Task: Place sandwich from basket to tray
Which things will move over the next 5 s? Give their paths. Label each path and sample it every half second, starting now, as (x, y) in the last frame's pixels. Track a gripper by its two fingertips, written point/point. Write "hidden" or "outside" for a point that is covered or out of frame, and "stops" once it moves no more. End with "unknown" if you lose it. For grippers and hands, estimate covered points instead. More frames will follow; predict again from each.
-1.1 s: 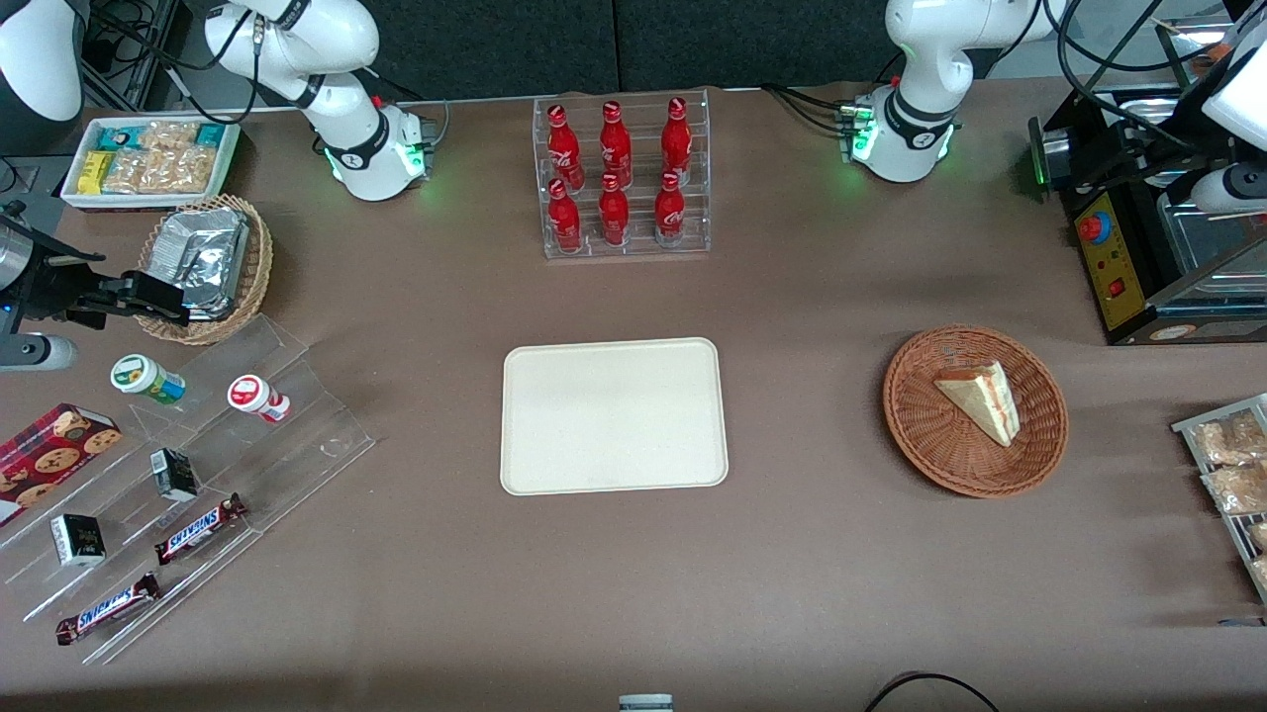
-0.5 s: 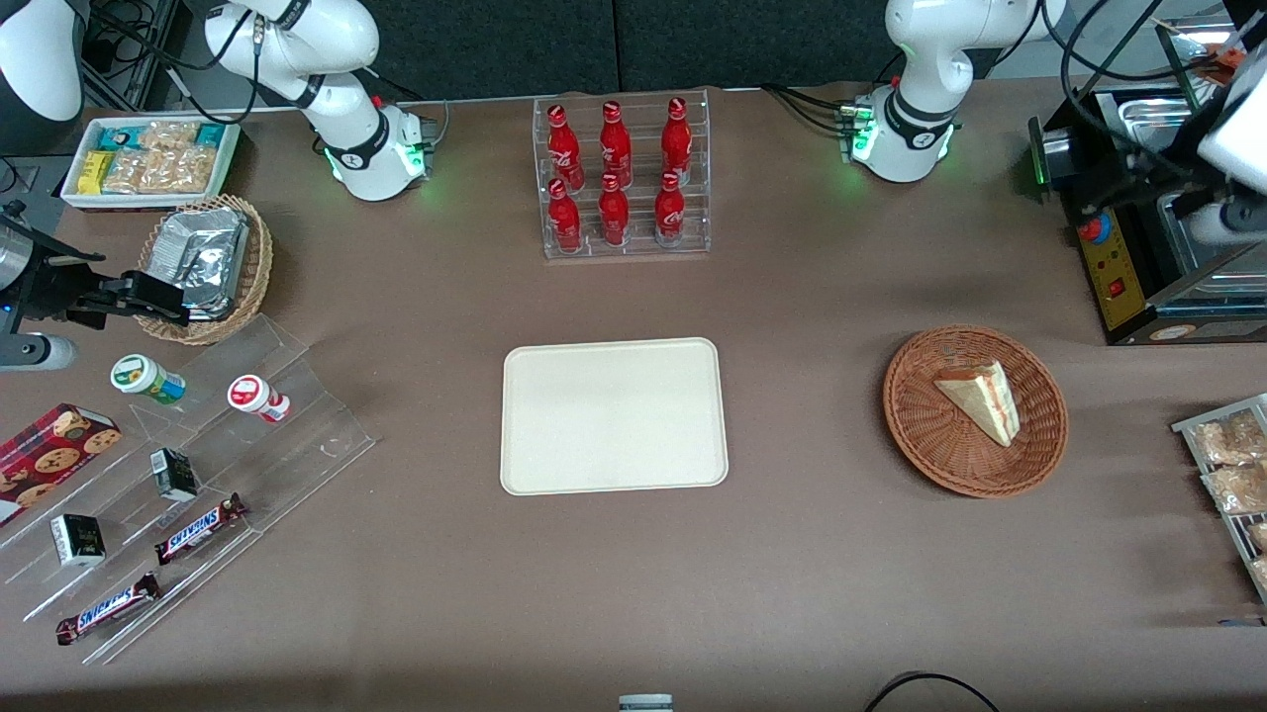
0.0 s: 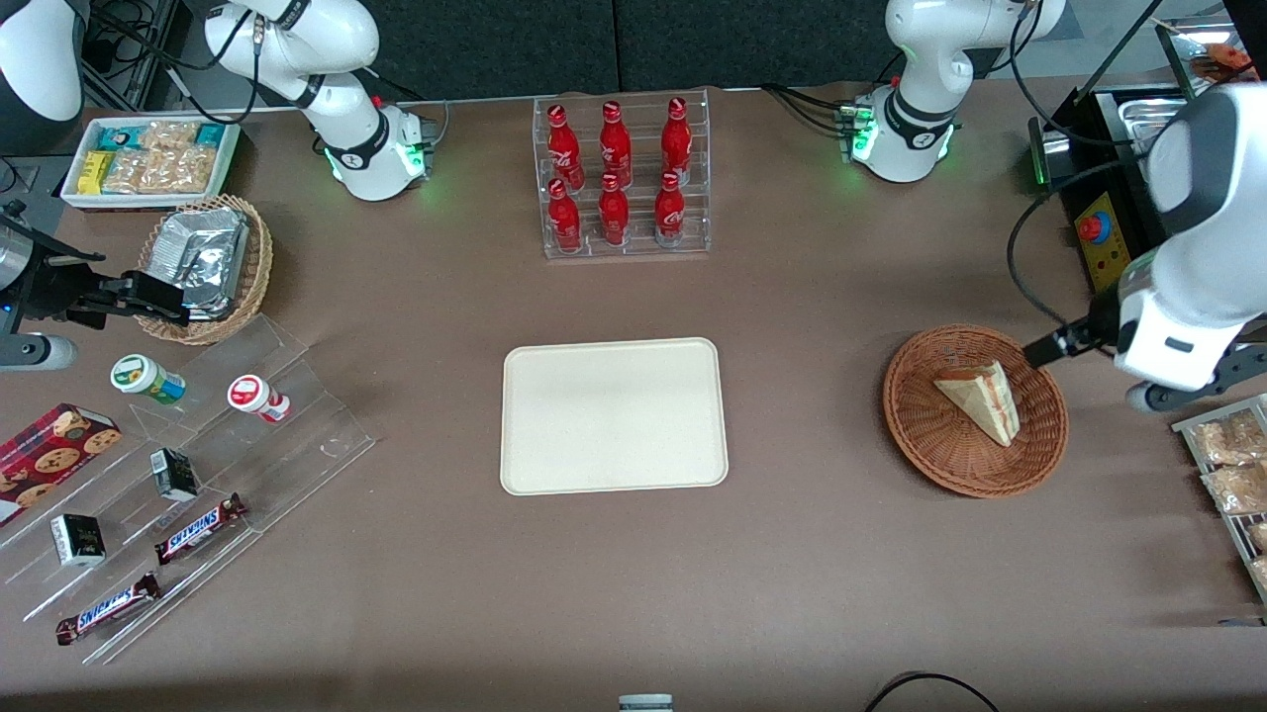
triangular sandwich: (982, 400) (982, 400) (982, 400) (982, 400) (985, 401) (991, 403) (954, 374) (798, 381) (677, 403) (656, 410) (650, 412)
gripper: (1032, 359)/(1097, 331) (989, 395)/(1031, 359) (979, 394)/(1015, 359) (969, 391)/(1003, 357) (975, 391)/(992, 373) (992, 387)/(1003, 378) (954, 352)/(963, 346) (794, 343)/(805, 340) (671, 369)/(681, 368) (655, 387)/(663, 386) (641, 385)/(649, 384)

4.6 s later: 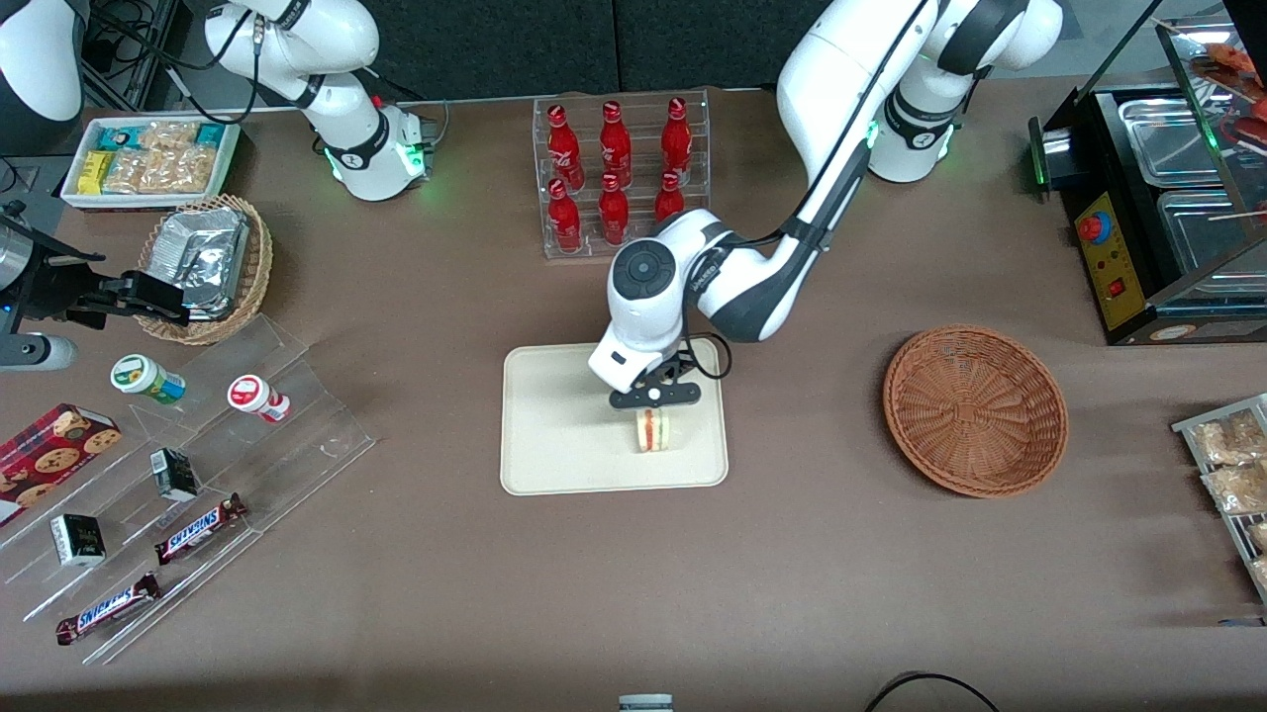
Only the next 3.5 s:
gripper: (649, 385)/(657, 384) (642, 386)/(651, 385) (639, 389)/(661, 387) (619, 389)/(673, 384) (667, 365)/(730, 348) (771, 338)/(843, 314) (928, 284)/(1010, 269) (1038, 216)/(1125, 209)

